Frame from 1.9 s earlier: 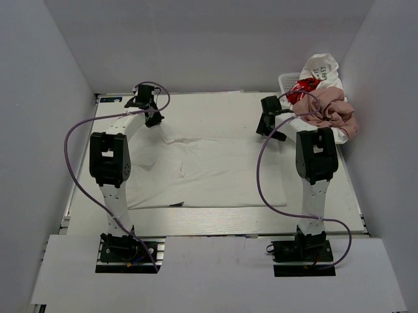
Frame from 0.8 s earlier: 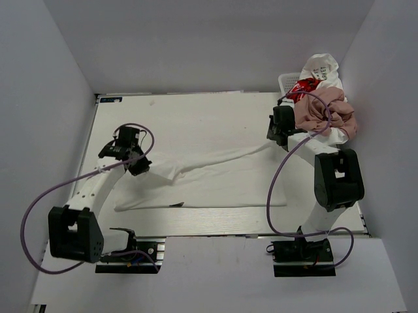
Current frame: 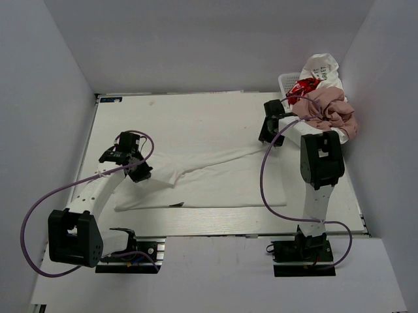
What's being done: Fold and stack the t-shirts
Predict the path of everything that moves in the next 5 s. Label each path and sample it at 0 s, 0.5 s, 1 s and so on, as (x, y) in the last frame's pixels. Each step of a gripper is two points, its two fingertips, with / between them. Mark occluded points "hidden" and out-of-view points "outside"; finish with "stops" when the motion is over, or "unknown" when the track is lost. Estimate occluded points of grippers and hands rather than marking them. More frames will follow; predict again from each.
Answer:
white t-shirt with black print: (209, 179) (209, 179) (209, 180) (204, 185) (204, 183) (203, 173) (197, 164) (195, 162) stops
robot's left gripper: (149, 176)/(149, 176) (149, 176)/(149, 176) (147, 184)/(147, 184) (142, 199)/(151, 192) (145, 176)/(163, 163) (159, 138)/(176, 128) (200, 104)/(210, 96) (195, 101)/(208, 93) (162, 160)/(179, 152) (169, 218)/(183, 210) (176, 223)/(176, 223)
robot's right gripper: (265, 141)/(275, 144) (271, 141)/(271, 141) (276, 142)/(276, 142) (274, 159)/(286, 163) (252, 148)/(270, 152) (238, 176)/(256, 176) (203, 226)/(214, 212) (200, 224)/(208, 207) (222, 230)/(235, 216) (221, 230)/(232, 218) (224, 224)/(224, 224)

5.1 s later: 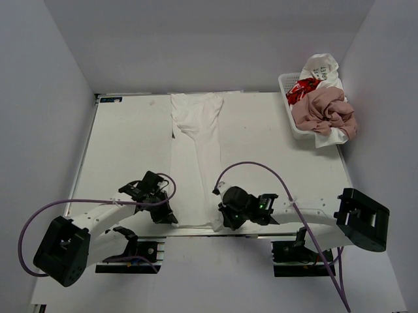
white t-shirt with black print: (195, 161) (197, 147) (197, 138) (196, 134) (195, 134) (195, 134) (196, 135) (195, 145) (191, 144) (188, 139) (189, 132)
robot's left gripper: (176, 222)/(176, 222) (189, 184)/(189, 184) (187, 141)/(187, 141) (180, 138)/(180, 138) (164, 142)/(180, 131) (162, 167)/(176, 160) (173, 168)/(174, 167) (175, 181)/(175, 181) (168, 156)/(168, 156) (162, 125)/(162, 125) (164, 120)/(178, 110)
robot's right gripper: (225, 223)/(225, 223) (217, 182)/(217, 182) (221, 144)/(221, 144) (220, 138)/(220, 138) (210, 141)/(226, 136) (211, 168)/(226, 165) (213, 172)/(219, 171) (224, 178)/(224, 178) (219, 153)/(219, 153) (211, 123)/(211, 123) (212, 110)/(226, 113)

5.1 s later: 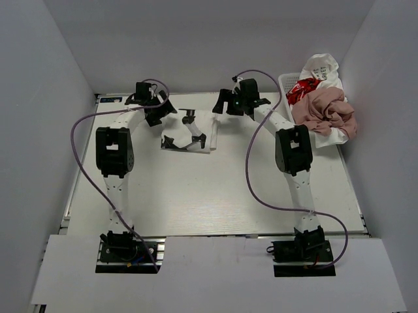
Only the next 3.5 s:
white t-shirt with black print: (189, 131) (189, 132) (187, 133) (186, 134) (184, 134) (149, 128) (125, 123) (118, 122)
robot's left gripper: (162, 121)/(177, 111) (172, 134)/(187, 126) (170, 147)/(186, 140) (155, 126)/(173, 120) (163, 133)/(163, 133) (122, 121)/(122, 121) (103, 122)/(103, 122) (82, 123)/(101, 118)
robot's right gripper: (212, 110)/(226, 111) (193, 128)/(207, 126) (199, 145)/(212, 143) (209, 148)/(223, 143) (219, 150)/(235, 146) (223, 149)/(240, 145) (226, 147)/(244, 143) (226, 147)/(244, 143)

